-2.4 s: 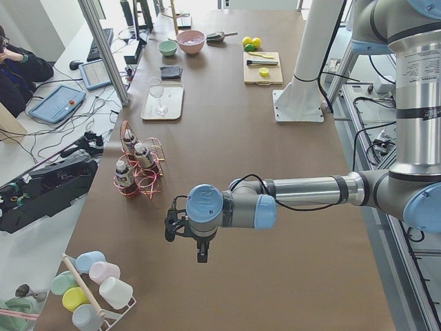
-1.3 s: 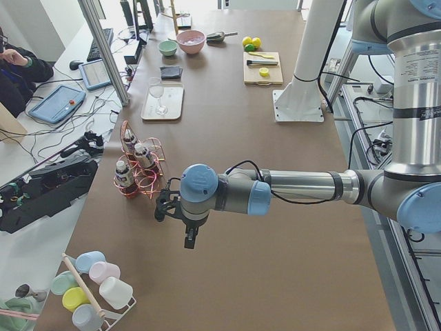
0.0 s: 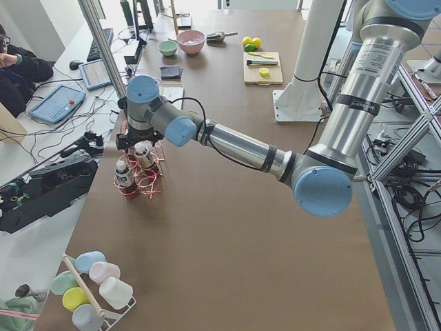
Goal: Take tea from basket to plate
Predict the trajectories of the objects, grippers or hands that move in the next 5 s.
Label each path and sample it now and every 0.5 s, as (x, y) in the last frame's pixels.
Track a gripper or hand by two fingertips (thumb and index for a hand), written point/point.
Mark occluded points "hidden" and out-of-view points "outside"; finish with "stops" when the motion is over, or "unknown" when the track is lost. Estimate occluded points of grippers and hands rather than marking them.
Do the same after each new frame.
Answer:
copper wire basket: (140, 168) (140, 168) (140, 168) (140, 168) (140, 168) (140, 168) (140, 165) (149, 155) (163, 149) (178, 143) (193, 134)
tea bottle with white cap: (132, 145) (132, 145) (132, 145) (132, 145) (132, 145) (132, 145) (131, 144) (139, 136) (152, 130) (166, 124) (181, 115)
tea bottle with white cap: (125, 178) (125, 178) (125, 178) (125, 178) (125, 178) (125, 178) (126, 176) (137, 170) (151, 164) (167, 158) (182, 149)
tea bottle with white cap: (145, 159) (145, 159) (145, 159) (145, 159) (145, 159) (145, 159) (147, 158) (157, 150) (171, 144) (186, 139) (201, 130)
human hand on the left: outside outside outside (9, 72)/(2, 67) (19, 77)/(18, 76) (29, 82)/(34, 85) outside outside outside outside outside
robot's left gripper: (128, 152)/(152, 146) (114, 122)/(139, 124) (115, 120)/(139, 124) (111, 126)/(134, 128) (112, 129)/(133, 131) (116, 132)/(132, 134) (121, 132)/(127, 133) (128, 119)/(134, 120) (145, 106)/(151, 107) (160, 102)/(167, 102) (180, 98)/(186, 99)

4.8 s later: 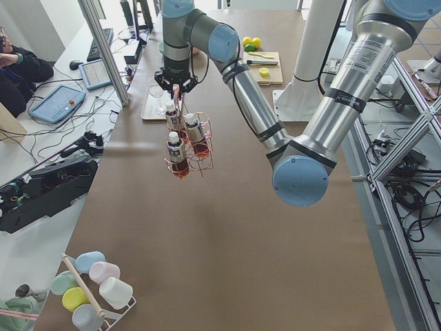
copper wire basket: (188, 140) (204, 123) (219, 106) (228, 97) stops
tea bottle with white cap: (175, 120) (193, 105) (210, 89) (218, 82) (219, 80) (220, 80) (220, 80) stops
tea bottle with white cap: (177, 154) (192, 136) (207, 117) (217, 108) (223, 105) stops
tea bottle with white cap: (196, 135) (211, 119) (226, 103) (235, 94) (238, 91) stops
human hand on the right: (1, 59)/(1, 55) (1, 59)/(1, 55) (1, 59)/(1, 55) (2, 57)/(1, 54) (2, 55)/(1, 51) (3, 49)/(1, 43) (6, 57)/(4, 54) (10, 76)/(9, 77) (14, 95)/(14, 100) (16, 101)/(16, 108) (16, 101)/(16, 108)
robot's left gripper: (172, 99)/(179, 100) (197, 84)/(202, 85) (215, 68)/(220, 68) (222, 62)/(227, 62) (227, 61)/(231, 60) (228, 61)/(233, 60) (227, 61)/(231, 60) (227, 61)/(231, 60) stops
robot's right gripper: (227, 3)/outside (227, 2)/outside (227, 1)/outside outside (225, 2)/outside (212, 6)/outside (198, 17)/(202, 12) (189, 35)/(196, 30) (192, 55)/(201, 48) (208, 69)/(216, 62) (213, 74)/(220, 66)

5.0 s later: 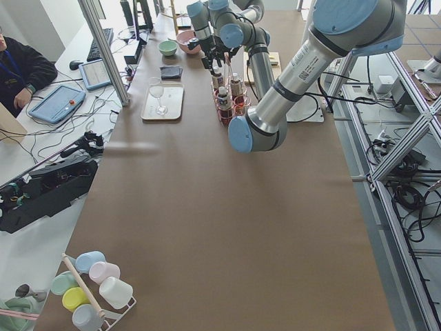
copper wire basket: (230, 95) (230, 95) (230, 95) (230, 95) (228, 94) (224, 92) (220, 91) (202, 108) (182, 130) (153, 160) (140, 167)
tea bottle with white cap: (218, 82) (217, 82) (212, 74) (204, 63) (193, 60) (180, 67) (166, 73) hidden hidden (159, 77) (159, 77)
tea bottle with white cap: (225, 105) (225, 105) (225, 105) (225, 105) (222, 105) (218, 103) (213, 102) (196, 123) (176, 149) (140, 178) (124, 185)
tea bottle with white cap: (237, 90) (237, 90) (237, 90) (237, 90) (235, 89) (230, 87) (225, 85) (208, 101) (188, 123) (160, 154) (147, 161)
human hand on the right: (16, 101)/(16, 108) (16, 101)/(16, 108) (16, 101)/(16, 108) (16, 101)/(16, 108) (16, 101)/(16, 108) (16, 101)/(16, 108) (16, 101)/(16, 108) (16, 101)/(16, 108) (16, 101)/(16, 108) (16, 101)/(16, 108) (12, 92)/(11, 99)
robot's left gripper: (224, 64)/(229, 63) (225, 65)/(229, 64) (225, 65)/(229, 64) (225, 65)/(229, 64) (224, 63)/(228, 62) (221, 59)/(226, 59) (213, 56)/(218, 56) (192, 69)/(197, 68) (168, 99)/(174, 98) (139, 122)/(146, 121) (113, 132)/(120, 132)
robot's right gripper: (213, 73)/(220, 66) (214, 71)/(217, 68) (212, 61)/(215, 58) (206, 40)/(210, 38) (183, 43)/(187, 40) (167, 54)/(171, 52) (161, 61)/(165, 58) (161, 65)/(164, 63) (160, 66)/(166, 61) (160, 64)/(168, 57) (174, 56)/(181, 49)

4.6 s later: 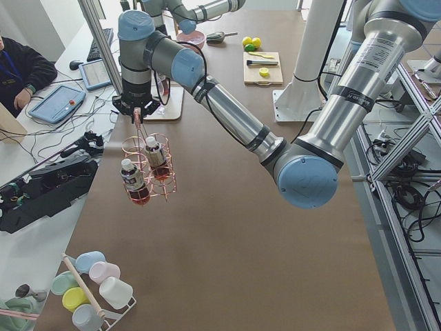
copper wire basket: (149, 164) (138, 167) (128, 170) (121, 172) (123, 172) stops
tea bottle with white cap: (134, 182) (122, 185) (109, 189) (101, 191) (104, 189) (106, 187) (107, 187) stops
tea bottle with white cap: (156, 158) (146, 162) (135, 166) (129, 169) (131, 169) (132, 168) (134, 168) stops
human hand on the right: (16, 101)/(16, 108) (12, 91)/(10, 97) (8, 80)/(5, 86) (5, 72)/(1, 77) (4, 68)/(1, 73) (3, 64)/(1, 68) (2, 62)/(1, 65) (2, 61)/(1, 64) (2, 60)/(1, 63) stops
human hand on the left: outside outside outside (5, 71)/(11, 77) (5, 67)/(10, 72) (4, 63)/(9, 68) (3, 61)/(8, 66) stops
robot's left gripper: (135, 122)/(142, 122) (110, 133)/(117, 134) (95, 138)/(102, 139) (93, 141)/(99, 143) (96, 141)/(103, 143) (99, 143)/(105, 145) (100, 146)/(106, 148) (96, 144)/(110, 148) (90, 141)/(115, 148) (87, 145)/(113, 152) (87, 176)/(116, 172)
robot's right gripper: (162, 63)/(170, 56) (177, 54)/(182, 47) (201, 43)/(201, 35) (217, 24)/(215, 16) (228, 16)/(226, 9) (232, 10)/(231, 3) (232, 7)/outside (231, 6)/outside (231, 8)/(231, 1) (233, 7)/(233, 1) (235, 7)/(235, 0)

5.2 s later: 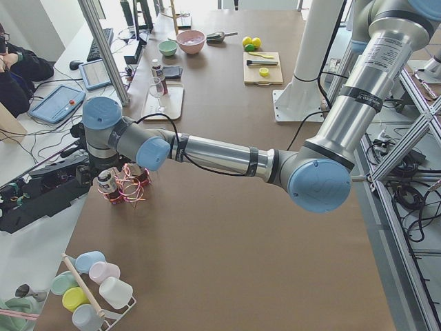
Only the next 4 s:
robot's left gripper: (91, 183)/(118, 172) (117, 170)/(132, 148) (147, 179)/(153, 155) (161, 197)/(167, 173) (173, 224)/(178, 199) (178, 232)/(183, 207) (181, 232)/(185, 208) (185, 241)/(190, 216) (185, 241)/(190, 216)

